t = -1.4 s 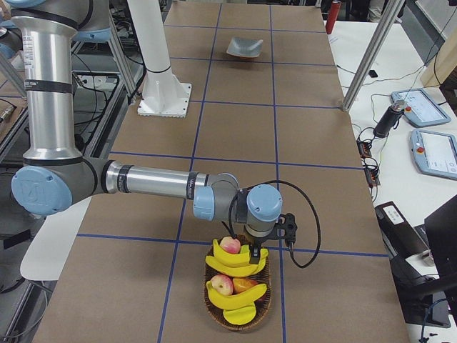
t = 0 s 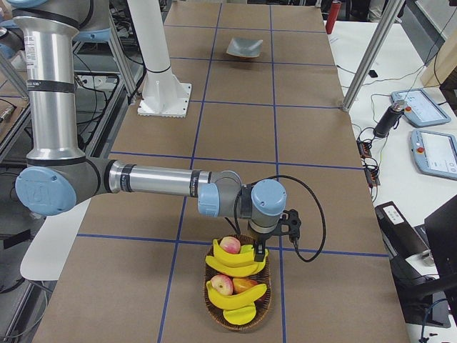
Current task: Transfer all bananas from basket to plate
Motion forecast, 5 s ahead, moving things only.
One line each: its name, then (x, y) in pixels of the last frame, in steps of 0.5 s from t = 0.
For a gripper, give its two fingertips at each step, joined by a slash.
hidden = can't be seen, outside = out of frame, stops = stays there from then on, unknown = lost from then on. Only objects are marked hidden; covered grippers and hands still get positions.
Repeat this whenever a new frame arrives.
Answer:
yellow banana: (236, 257) (236, 257) (236, 257) (236, 257) (236, 257) (236, 257) (236, 257) (237, 258) (237, 258) (237, 259) (247, 250)
robot's right gripper: (257, 228)/(257, 255) (259, 232)/(260, 258) (254, 238)/(256, 263) (244, 241)/(245, 266) (239, 246)/(240, 270) (239, 250)/(240, 269) (240, 251)/(242, 270) (242, 252)/(243, 268) (242, 253)/(244, 266) (243, 258)/(245, 267) (248, 254)/(250, 264)

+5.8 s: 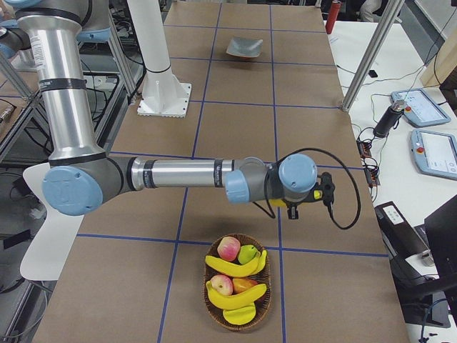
yellow banana: (293, 198) (286, 160) (278, 122) (270, 84) (259, 70) (250, 61) (250, 59) (251, 57) (251, 55) stops
robot's left gripper: outside outside (280, 7)/(282, 10) (273, 24)/(277, 24) (267, 28)/(273, 25) (255, 34)/(259, 31) (247, 38)/(247, 34) (243, 41)/(239, 36) (235, 46)/(231, 41) (232, 49)/(228, 44) (231, 50)/(227, 45)
robot's right gripper: (293, 186)/(294, 195) (295, 125)/(294, 133) (282, 91)/(280, 98) (265, 79)/(263, 85) (252, 66)/(250, 72) (246, 58)/(244, 64) (246, 57)/(244, 64) (246, 55)/(244, 61) (246, 54)/(245, 60) stops

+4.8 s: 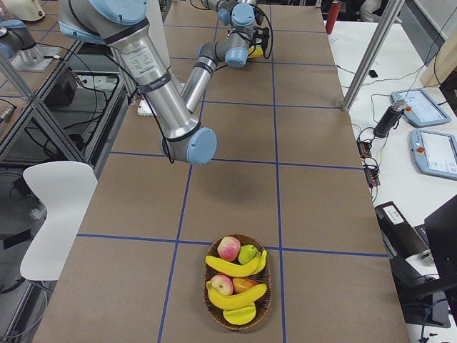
yellow banana: (251, 52) (250, 52) (250, 52) (249, 52) (249, 52) (249, 52) (249, 52) (251, 49) (254, 46) (256, 42) (256, 40)
robot's left gripper: (232, 49)/(228, 45) (230, 50)/(226, 46) (229, 52)/(226, 48) (229, 53)/(226, 49) (229, 53)/(226, 50) (227, 54)/(225, 52) (226, 53)/(225, 52) (227, 54)/(226, 52) (235, 53)/(235, 52) (245, 44)/(246, 43) (253, 46)/(253, 46)
robot's right gripper: (245, 51)/(245, 58) (244, 51)/(244, 58) (243, 52)/(243, 59) (242, 53)/(241, 59) (242, 52)/(241, 59) (242, 52)/(241, 59) (242, 49)/(241, 61) (244, 44)/(243, 62) (255, 50)/(252, 69) (275, 69)/(270, 88) (287, 97)/(285, 116)

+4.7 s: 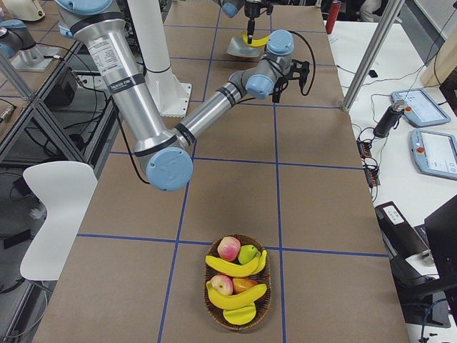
yellow banana: (257, 41) (256, 40) (254, 38) (251, 40) (248, 43) (246, 45) (245, 47) stops
robot's left gripper: (248, 44)/(249, 44) (254, 45)/(253, 46) (246, 38)/(244, 41) (241, 37)/(239, 40) (238, 41)/(236, 44) (238, 41)/(235, 45) (244, 36)/(236, 43) (247, 30)/(240, 37) (252, 30)/(245, 37) (255, 32)/(248, 39) (256, 33)/(249, 40)
robot's right gripper: (280, 78)/(276, 97) (289, 105)/(288, 124) (291, 125)/(291, 145) (289, 130)/(289, 149) (290, 130)/(290, 150) (290, 130)/(290, 149) (290, 130)/(290, 150) (294, 140)/(296, 161) (294, 181)/(300, 203) (275, 222)/(285, 246) (254, 252)/(263, 277)

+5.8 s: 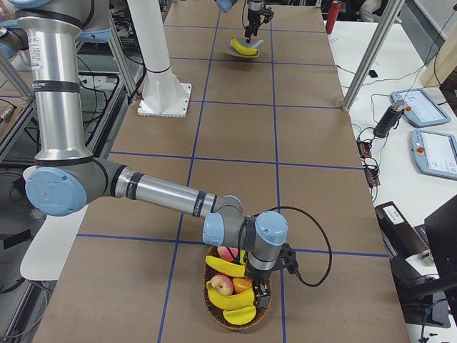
robot's right gripper: (248, 275)/(257, 302) (235, 279)/(241, 307) (225, 282)/(226, 311) (228, 284)/(224, 314) (228, 279)/(222, 308) (226, 283)/(219, 312) (228, 287)/(221, 316) (228, 289)/(221, 318) (226, 291)/(218, 318) (222, 294)/(216, 317) (224, 297)/(221, 310)

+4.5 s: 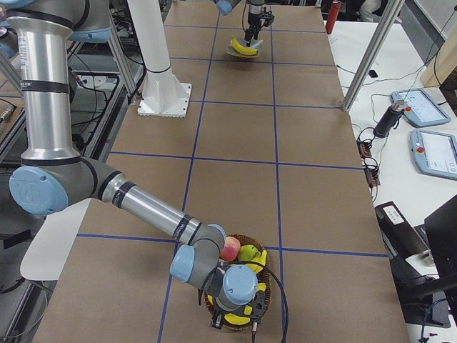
yellow banana: (236, 299) (236, 298) (262, 266) (290, 230) (317, 193) (301, 131) (283, 96) (267, 78) (259, 71) (255, 67) (255, 66)
robot's left gripper: (255, 40)/(248, 46) (255, 40)/(248, 46) (255, 40)/(248, 47) (256, 40)/(249, 47) (258, 41)/(252, 47) (263, 46)/(259, 51) (265, 51)/(263, 52) (262, 54)/(261, 50) (262, 55)/(262, 49) (266, 58)/(267, 52) (268, 60)/(269, 54)
robot's right gripper: (222, 294)/(216, 317) (224, 297)/(221, 310) (238, 294)/(235, 308) (284, 258)/(283, 272) (313, 173)/(312, 183) (294, 120)/(292, 127) (266, 89)/(264, 96) (252, 72)/(250, 79) (247, 67)/(244, 74) stops

